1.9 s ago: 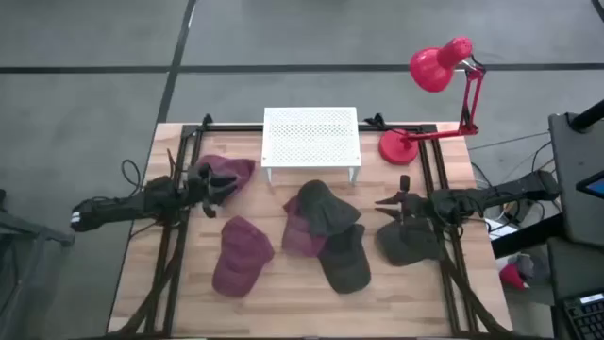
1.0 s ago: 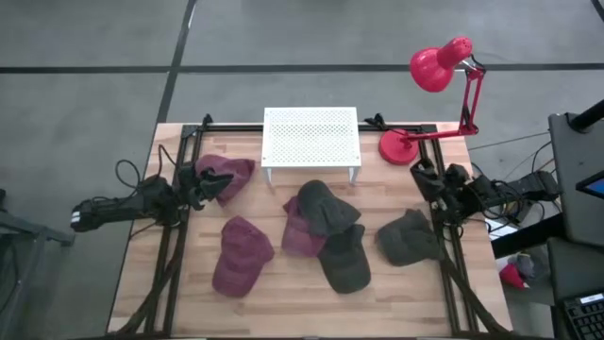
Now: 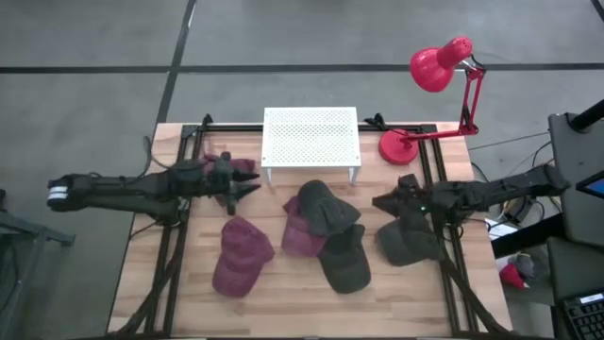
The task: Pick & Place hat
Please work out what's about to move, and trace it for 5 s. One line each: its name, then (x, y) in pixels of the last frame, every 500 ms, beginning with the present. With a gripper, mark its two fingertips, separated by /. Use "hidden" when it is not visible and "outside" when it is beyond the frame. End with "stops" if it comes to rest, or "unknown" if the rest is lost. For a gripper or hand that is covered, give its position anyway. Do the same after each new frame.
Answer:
black baseball cap: (343, 257) (343, 257) (343, 257) (343, 256) (342, 255) (341, 254) (341, 252) (340, 250) (341, 248) (344, 245) (351, 241)
robot's left gripper: (260, 176)/(262, 186) (271, 177)/(273, 186) (273, 179)/(274, 189) (273, 182)/(274, 191) (272, 184)/(273, 194) (272, 184)/(273, 194) (272, 189)/(273, 199) (271, 194)/(271, 204) stops
robot's right gripper: (371, 204)/(371, 201) (365, 230)/(366, 226) (357, 247)/(359, 237) (364, 274)/(360, 259) (364, 299)/(360, 285) (359, 288)/(358, 275) (361, 285)/(361, 272) (357, 284)/(357, 271) (352, 270)/(354, 258) (357, 265)/(357, 264) (373, 247)/(373, 247)

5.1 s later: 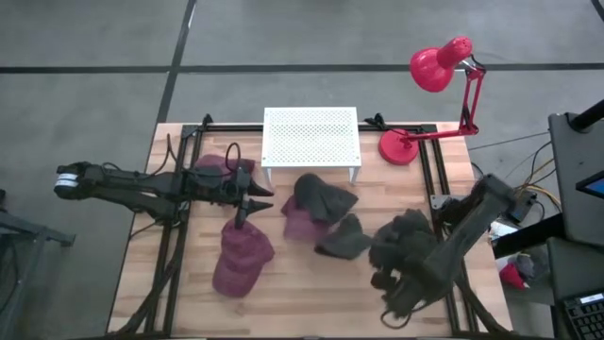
black baseball cap: (353, 240) (357, 149) (316, 144) (341, 56) (334, 60) (319, 89) (302, 113) (291, 121) (287, 125) (276, 143) (284, 124)
robot's left gripper: (273, 194)/(273, 204) (276, 185)/(275, 196) (275, 173)/(275, 185) (275, 167)/(275, 177) (246, 111)/(247, 118) (249, 73)/(261, 81) (266, 55)/(280, 64) (284, 52)/(297, 62) (267, 32)/(283, 41) (214, 10)/(233, 16) (197, 17)/(215, 23)
robot's right gripper: (374, 240)/(374, 240) (395, 171)/(395, 171) (354, 153)/(354, 153) (397, 51)/(397, 51) (389, 56)/(389, 56) (357, 96)/(357, 95) (343, 112)/(343, 111) (316, 122)/(316, 121) (311, 136)/(312, 135) (316, 136)/(316, 136) (334, 112)/(334, 112)

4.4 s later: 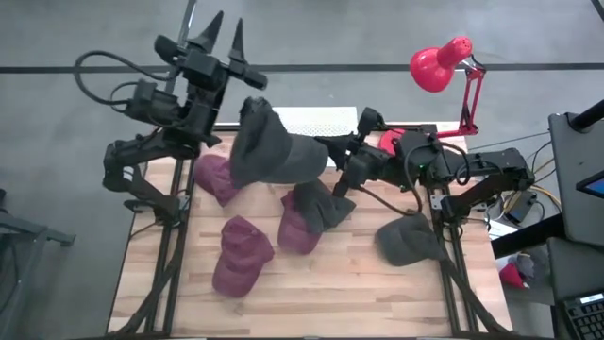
black baseball cap: (275, 147) (282, 128) (290, 109) (284, 109) (281, 112) (282, 112) (291, 99) (309, 63) (293, 65) (281, 80) (288, 81)
robot's left gripper: (220, 12)/(239, 19) (196, 12)/(215, 18) (216, 38)/(233, 43) (256, 43)/(273, 50) (238, 31)/(252, 37) (244, 35)/(260, 42) (232, 31)/(249, 37) (222, 27)/(240, 34) (198, 27)/(216, 32) (179, 29)/(197, 35) (181, 33)/(198, 41)
robot's right gripper: (314, 139)/(314, 139) (334, 111)/(334, 111) (340, 107)/(341, 106) (330, 116)/(330, 116) (324, 121)/(324, 121) (327, 120)/(327, 120) (338, 111)/(339, 110) (356, 85)/(357, 85) (335, 89)/(335, 88) (317, 97)/(317, 96) (317, 107)/(318, 107)

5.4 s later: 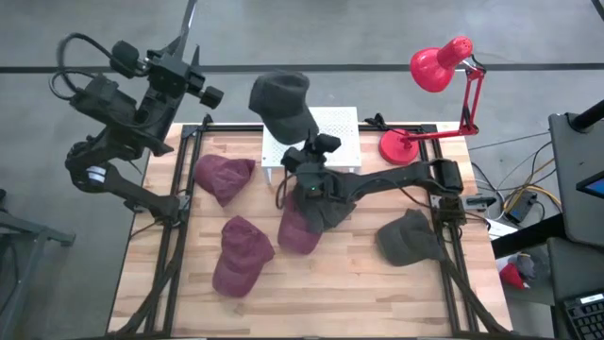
black baseball cap: (283, 105) (283, 112) (282, 119) (282, 122) (287, 127) (288, 130) (287, 134) (288, 137) (288, 142) stops
robot's left gripper: (183, 39)/(200, 48) (199, 62)/(214, 70) (209, 79)/(222, 87) (213, 83)/(226, 91) (214, 83)/(227, 91) (218, 88)/(231, 97) (243, 134)/(251, 143) (255, 148)/(263, 156) (262, 150)/(269, 157) stops
robot's right gripper: (311, 129)/(311, 129) (307, 140)/(307, 140) (307, 142)/(307, 142) (307, 143)/(307, 143) (310, 138)/(311, 136) (306, 143)/(308, 141) (303, 149)/(304, 147) (304, 157)/(305, 155) (298, 169)/(298, 167) stops

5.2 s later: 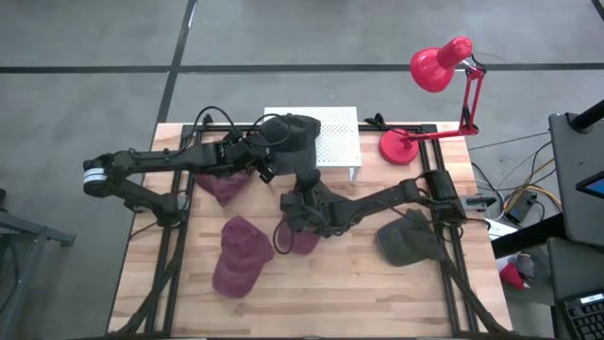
robot's left gripper: (262, 146)/(269, 153) (262, 146)/(269, 153) (261, 145)/(268, 152) (259, 142)/(267, 149) (258, 142)/(265, 149) (245, 135)/(253, 142) (237, 149)/(245, 156) (248, 210)/(253, 220) (240, 223)/(245, 233) (230, 207)/(233, 218) (227, 203)/(231, 214)
robot's right gripper: (297, 168)/(297, 166) (296, 168)/(296, 166) (295, 171)/(297, 167) (294, 178)/(295, 173) (299, 177)/(299, 172) (301, 184)/(302, 180) (295, 213)/(299, 209) (289, 290)/(290, 287) (283, 285)/(282, 283) (294, 256)/(293, 255) (285, 220)/(285, 219)

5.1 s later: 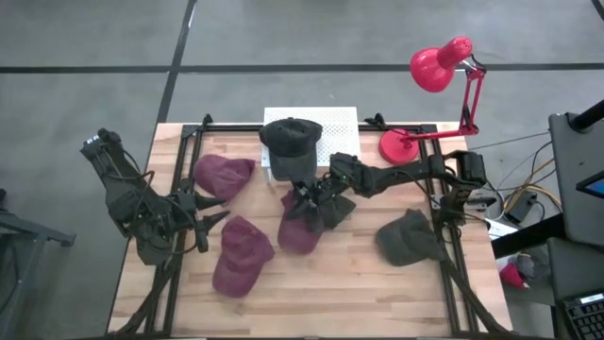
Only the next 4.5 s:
black baseball cap: (291, 147) (289, 142) (287, 137) stops
robot's left gripper: (226, 199)/(230, 210) (218, 183)/(223, 193) (217, 181)/(223, 192) (217, 181)/(222, 192) (219, 174)/(225, 184) (224, 177)/(230, 187) (233, 210)/(236, 221) (229, 249)/(232, 260) (228, 255)/(228, 266) (226, 257)/(226, 269)
robot's right gripper: (285, 218)/(284, 217) (282, 202)/(282, 201) (280, 192)/(279, 191) (277, 182)/(277, 182) (296, 183)/(295, 182) (300, 203)/(300, 202) (305, 227)/(305, 227) (317, 258)/(317, 257) (293, 281)/(292, 274) (284, 270)/(285, 255)

